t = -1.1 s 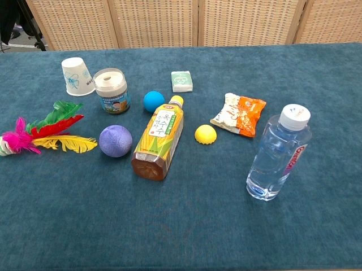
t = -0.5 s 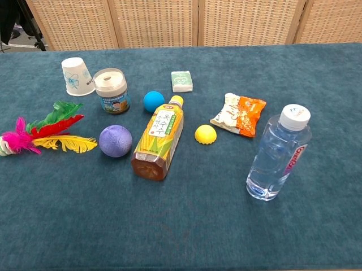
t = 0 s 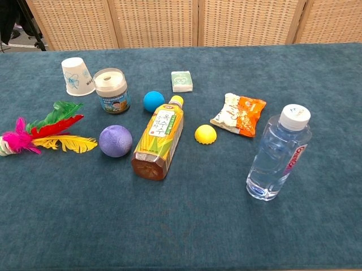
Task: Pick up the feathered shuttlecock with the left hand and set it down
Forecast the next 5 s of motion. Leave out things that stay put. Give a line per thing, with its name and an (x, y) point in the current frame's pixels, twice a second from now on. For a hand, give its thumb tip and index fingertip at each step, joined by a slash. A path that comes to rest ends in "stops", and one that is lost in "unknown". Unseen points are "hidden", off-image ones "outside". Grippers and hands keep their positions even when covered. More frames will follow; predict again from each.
colorful feathered shuttlecock: (46, 132) (46, 132) (46, 132) (46, 132) (46, 132) (46, 132) (48, 126) (55, 104) (70, 95) (71, 97) (68, 98)
left robot hand: outside outside outside (51, 134)/(62, 104) (68, 133)/(73, 113) (68, 129)/(69, 116) (71, 119)/(70, 112) (67, 89)/(62, 84) (55, 75)/(50, 68) (42, 77)/(36, 28) outside

